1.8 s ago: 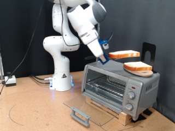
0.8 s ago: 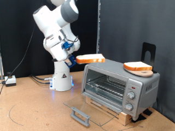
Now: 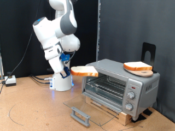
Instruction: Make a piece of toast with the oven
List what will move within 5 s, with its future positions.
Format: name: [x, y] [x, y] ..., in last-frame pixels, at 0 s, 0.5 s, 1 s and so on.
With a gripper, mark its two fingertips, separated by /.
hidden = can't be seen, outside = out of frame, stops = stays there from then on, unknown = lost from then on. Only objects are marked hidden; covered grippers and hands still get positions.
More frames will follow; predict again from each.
slice of bread: [84, 71] [91, 76] [98, 80] [105, 83] [111, 83] [109, 84] [102, 85] [98, 85] [104, 84] [111, 83] [113, 83]
black spatula with blue grip block: [66, 72] [74, 76] [82, 80] [90, 83] [96, 82] [93, 82] [85, 82] [79, 82] [86, 80] [93, 79] [91, 79]
gripper: [65, 75]/[66, 73] [66, 85]/[66, 82] [76, 87]/[75, 83] [88, 86]/[86, 83] [96, 85]/[93, 83] [93, 86]/[89, 84] [84, 84]/[80, 82] [76, 85]/[73, 82] [81, 83]/[78, 81] [91, 82]/[88, 80] [92, 82]/[88, 81]

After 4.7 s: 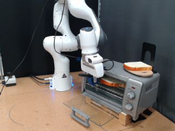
black spatula with blue grip block: [95, 79] [88, 79] [80, 80] [78, 79] [78, 74] [81, 67] [85, 59] [93, 54] [100, 54] [105, 58] [107, 60]
gripper: [94, 82]/[91, 80] [89, 83]/[85, 82] [79, 84]/[75, 82] [76, 83]/[74, 81] [78, 78]/[76, 76] [77, 69]/[75, 67] [86, 62]/[82, 60] [95, 56]/[90, 55] [103, 54]/[98, 53] [107, 59]/[103, 58] [111, 61]/[104, 59]

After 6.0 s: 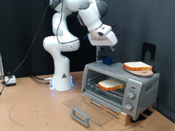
gripper: [112, 51]/[103, 50] [105, 54]/[96, 53] [93, 58]/[87, 55] [81, 61]/[75, 58] [77, 63]/[72, 59] [76, 61]/[77, 51] [74, 63]/[78, 51] [61, 71]/[70, 58] [50, 78]/[60, 65] [50, 81]/[58, 68] [46, 92]/[55, 79]

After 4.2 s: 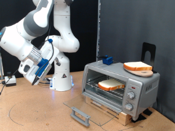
glass oven door with gray handle: [92, 110] [92, 110] [92, 110] [92, 110] [92, 110] [92, 109] [92, 106] [94, 98] [98, 91] [104, 86] [105, 86]
gripper: [49, 80]/[59, 66] [47, 87]/[56, 74] [48, 90]/[56, 77] [50, 102]/[58, 89] [55, 107]/[62, 94] [65, 106]/[71, 93] [70, 98]/[74, 85] [72, 85]/[73, 72] [76, 79]/[78, 66] [84, 73]/[85, 60] [79, 77]/[84, 64]

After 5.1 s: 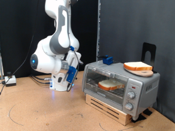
gripper: [77, 78]/[82, 65] [75, 77]/[80, 64] [87, 79]/[90, 65] [90, 76]/[92, 61] [96, 79]/[99, 64] [98, 79]/[99, 63] [101, 93]/[103, 76] [102, 100]/[104, 83] [106, 109]/[107, 93] [111, 116]/[113, 100] [116, 115]/[118, 99]

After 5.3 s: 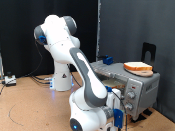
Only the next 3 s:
gripper: [121, 115]/[123, 99] [125, 115]/[127, 100] [127, 110]/[127, 104] [127, 109]/[127, 107] [127, 108]/[126, 106] [127, 108]/[126, 107] [119, 112]/[117, 102]

